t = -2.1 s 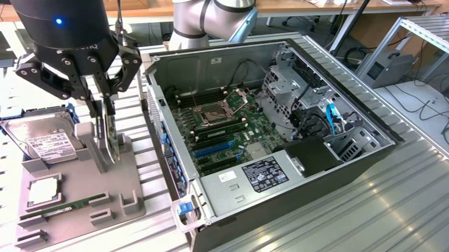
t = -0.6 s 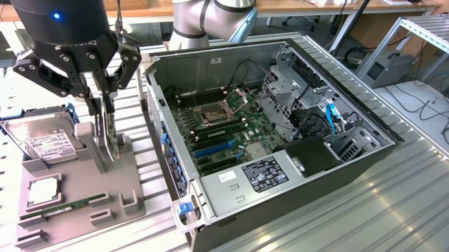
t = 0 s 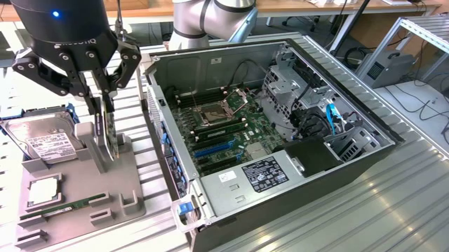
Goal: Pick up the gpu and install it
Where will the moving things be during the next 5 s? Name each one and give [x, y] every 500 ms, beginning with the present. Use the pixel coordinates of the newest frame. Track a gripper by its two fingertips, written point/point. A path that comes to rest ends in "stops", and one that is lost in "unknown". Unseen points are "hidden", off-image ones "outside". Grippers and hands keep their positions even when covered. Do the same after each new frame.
gripper: [110, 108]/[97, 110] [109, 107]/[97, 109] [109, 106]/[96, 108] [109, 106]/[96, 108] [109, 105]/[96, 107] [108, 104]/[95, 106] [108, 103]/[95, 105] [108, 102]/[95, 104] stops

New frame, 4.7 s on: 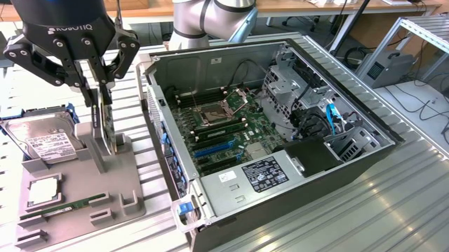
graphics card: [105, 118] [104, 117] [104, 116] [103, 115] [103, 114] [103, 113] [102, 112] [102, 111] stops
gripper: [107, 100]/[94, 102] [107, 99]/[94, 101] [107, 98]/[93, 100] [106, 98]/[93, 99] [106, 97]/[93, 98] [106, 95]/[92, 97] [105, 94]/[92, 96] [105, 93]/[91, 95] [104, 91]/[91, 93] stops

